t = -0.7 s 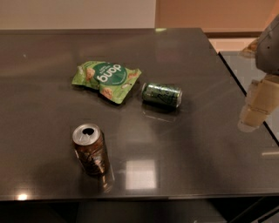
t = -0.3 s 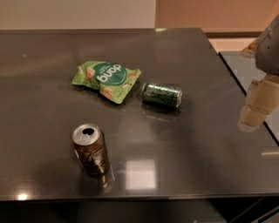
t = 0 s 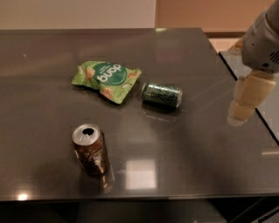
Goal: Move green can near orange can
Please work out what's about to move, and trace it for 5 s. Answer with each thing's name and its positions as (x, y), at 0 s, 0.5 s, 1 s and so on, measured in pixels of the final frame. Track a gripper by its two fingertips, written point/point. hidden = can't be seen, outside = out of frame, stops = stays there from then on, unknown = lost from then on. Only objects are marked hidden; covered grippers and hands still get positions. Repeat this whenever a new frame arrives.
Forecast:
green can: (162, 95) (162, 95) (162, 95) (162, 95) (162, 95) (162, 95) (161, 96) (159, 97) (153, 102) (147, 110) (140, 119)
robot gripper: (235, 122)/(229, 51) (211, 116)/(207, 54) (196, 114)/(193, 58) (184, 115)/(183, 63) (176, 116)/(176, 67) (169, 118)/(171, 72) (167, 114)/(169, 81) (166, 109)/(169, 88) (163, 115)/(165, 93) (158, 124)/(160, 100) (153, 134)/(154, 109)

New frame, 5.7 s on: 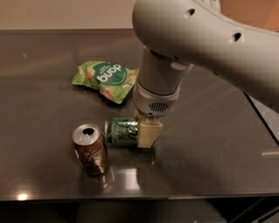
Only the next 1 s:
green can: (130, 132) (136, 137) (141, 142)
robot gripper: (145, 146)/(145, 121) (146, 158)/(145, 118) (147, 169)/(144, 115)

